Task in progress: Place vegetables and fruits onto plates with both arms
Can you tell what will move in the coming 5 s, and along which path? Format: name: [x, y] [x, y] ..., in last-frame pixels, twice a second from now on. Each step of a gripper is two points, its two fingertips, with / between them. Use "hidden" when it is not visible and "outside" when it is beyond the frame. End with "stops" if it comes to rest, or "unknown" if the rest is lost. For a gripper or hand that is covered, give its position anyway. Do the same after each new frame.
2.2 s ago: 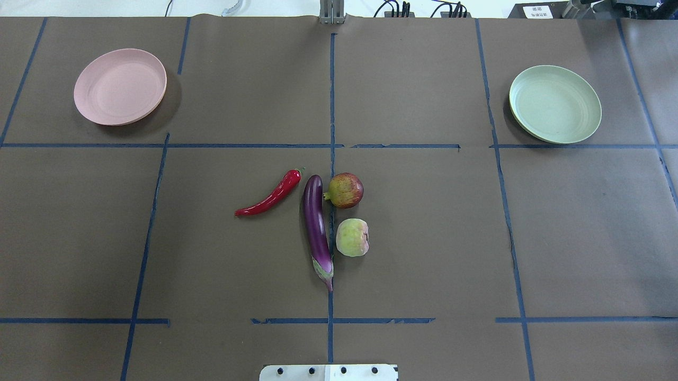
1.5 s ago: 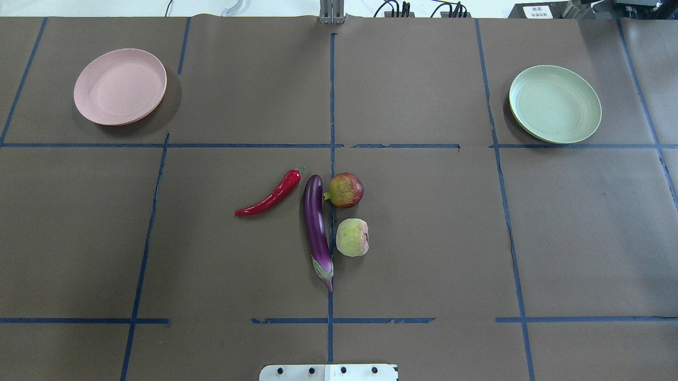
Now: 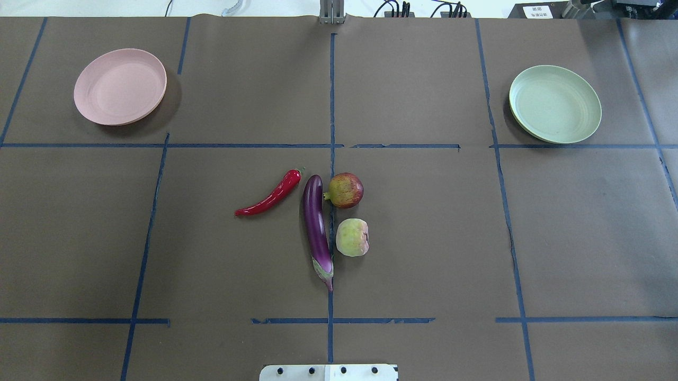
red-green pomegranate: [345, 190] [345, 190] [345, 190] [345, 190] [345, 190] [345, 190] [345, 190] [345, 190] [345, 190] [356, 172] [381, 139]
robot's right gripper: outside outside [625, 161]/[663, 160] [499, 154]/[539, 156] [402, 153]/[442, 158] [363, 162]/[403, 168] [342, 172]/[381, 177] [327, 174]/[366, 178] [328, 184]/[365, 187] [338, 162]/[371, 167] [426, 93]/[459, 100]

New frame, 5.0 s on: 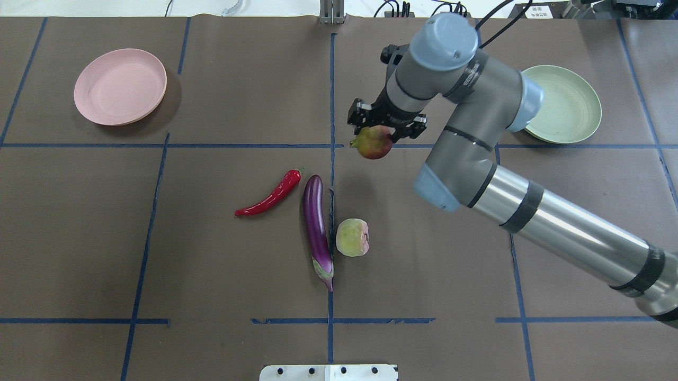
red-green pomegranate: [373, 142] [469, 113] [565, 85] [572, 85] [576, 86] [579, 87] hidden [588, 101] stops
purple eggplant: [317, 231] [317, 231] [317, 231] [315, 232] [314, 233] [312, 232] [305, 186] [254, 132] [177, 91] [105, 68] [104, 69]
robot's left gripper: outside [43, 142]/[85, 144] [196, 188]/[239, 188] [254, 205]/[294, 206] [284, 207]/[323, 207] [298, 216]/[320, 217] [287, 158]/[305, 157] [204, 87]/[222, 86] [113, 51]/[129, 53] [85, 50]/[100, 53] [75, 45]/[110, 52]
robot's right gripper: [416, 97]/[448, 104] [516, 75]/[548, 77] [550, 79]/[582, 80] [551, 76]/[586, 78] [539, 70]/[575, 73] [498, 86]/[534, 94] [429, 141]/[466, 153] [375, 189]/[412, 203] [344, 217]/[384, 231] [331, 223]/[369, 236] [329, 225]/[368, 238]

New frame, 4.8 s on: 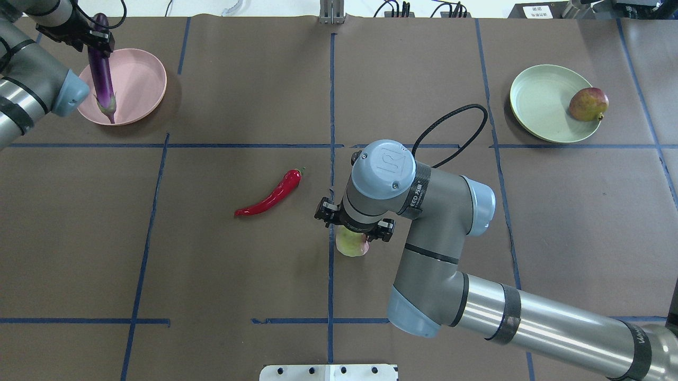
pale green peach: [353, 237] [347, 237] [355, 222] [416, 156] [498, 107] [550, 84] [549, 82] [536, 81] stops
red chili pepper: [272, 197] [272, 197] [272, 197] [272, 197] [272, 197] [272, 197] [272, 197] [270, 190] [241, 157] [181, 113] [137, 86]
robot's left gripper: [80, 48]/[104, 53] [80, 43]/[119, 50] [145, 74]/[182, 73] [220, 125]/[257, 121] [251, 143]/[286, 146] [265, 166]/[295, 181] [273, 181]/[301, 199] [280, 188]/[291, 195] [260, 145]/[270, 149] [179, 93]/[191, 93] [129, 71]/[141, 71]
robot's right gripper: [330, 225]/[368, 238] [332, 230]/[362, 240] [350, 203]/[378, 213] [428, 129]/[456, 137] [505, 92]/[533, 97] [540, 81]/[568, 85] [541, 74]/[580, 78] [540, 72]/[579, 79] [556, 120]/[600, 130] [576, 158]/[620, 168] [581, 169]/[626, 179]

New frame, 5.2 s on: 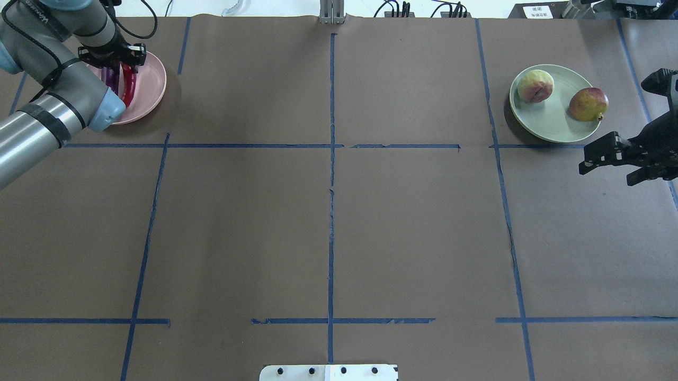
robot's left gripper: [117, 71]/[134, 70] [109, 69]/[147, 65] [63, 95]/[101, 89] outside outside outside outside outside outside outside outside
robot's right gripper: [581, 171]/[625, 181] [581, 171]/[625, 181] [633, 161]/[677, 170] outside outside outside outside outside outside outside outside

